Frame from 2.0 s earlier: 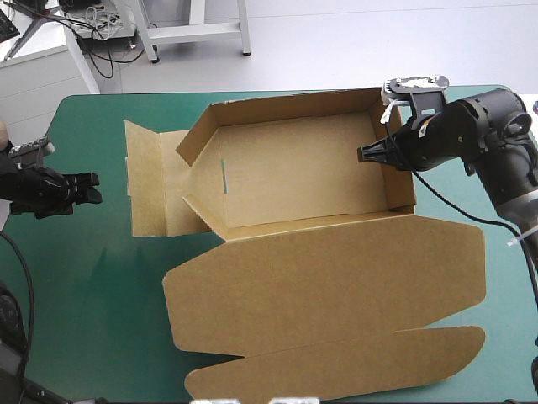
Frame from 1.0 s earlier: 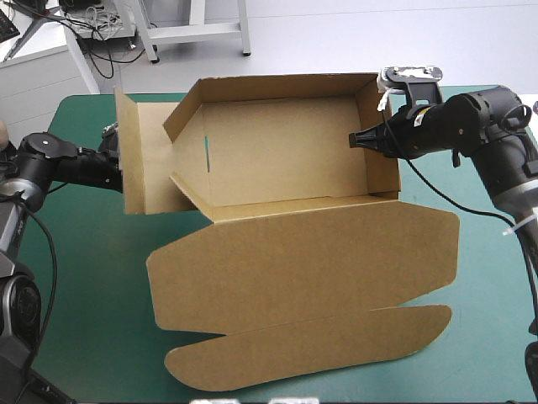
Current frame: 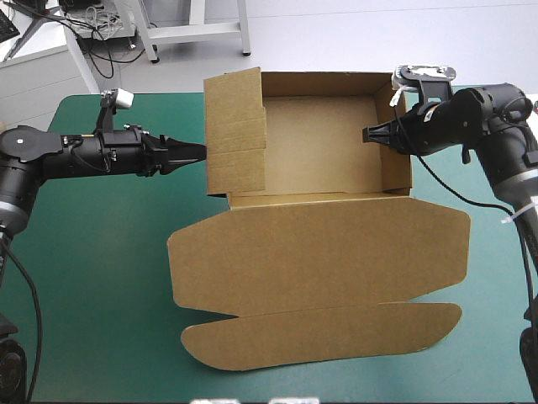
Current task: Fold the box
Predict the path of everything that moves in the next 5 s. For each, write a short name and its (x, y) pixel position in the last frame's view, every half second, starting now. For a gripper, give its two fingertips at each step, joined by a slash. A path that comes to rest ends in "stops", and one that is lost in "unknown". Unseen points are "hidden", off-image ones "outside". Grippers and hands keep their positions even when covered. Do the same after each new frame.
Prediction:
brown cardboard box: (316, 219) (317, 224) (305, 230) (301, 238) (300, 232) (299, 230) (298, 229) (295, 239) (293, 248) (291, 258) (291, 257)
left gripper: (210, 154)/(210, 150) (230, 165)/(230, 160) (229, 164)/(229, 159) (228, 173)/(228, 168) (231, 174)/(231, 169) (223, 173)/(222, 168) (212, 171)/(210, 167) (220, 177)/(216, 174) (228, 184)/(223, 181) (235, 190)/(228, 188) (219, 165)/(210, 164)
right gripper: (386, 145)/(392, 145) (385, 149)/(391, 149) (373, 156)/(379, 156) (363, 159)/(369, 158) (365, 156)/(371, 155) (367, 156)/(373, 156) (369, 157)/(375, 157) (364, 169)/(370, 169) (359, 181)/(365, 181) (354, 192)/(360, 192) (358, 172)/(378, 171)

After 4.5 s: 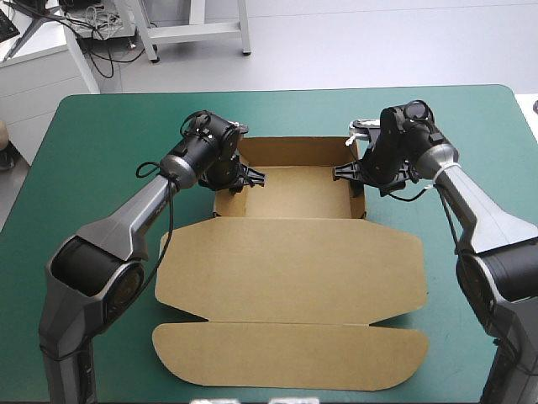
brown cardboard box: (291, 258) (291, 257) (292, 257) (292, 257) (292, 257) (312, 225) (332, 192) (419, 183) (468, 199) (471, 210) (470, 210)
left gripper: (235, 190)/(229, 189) (219, 165)/(210, 164) (203, 140)/(192, 139) (161, 197)/(153, 194) (112, 275)/(110, 267) (107, 284)/(105, 278) (103, 293)/(101, 288) (98, 291)/(95, 287) (94, 293)/(91, 289) (90, 299)/(88, 295) (89, 304)/(86, 299)
right gripper: (354, 192)/(360, 192) (358, 172)/(377, 171) (362, 152)/(395, 150) (352, 169)/(389, 168) (339, 195)/(378, 195) (367, 166)/(391, 166) (395, 136)/(404, 137) (466, 128)/(472, 130) outside outside outside

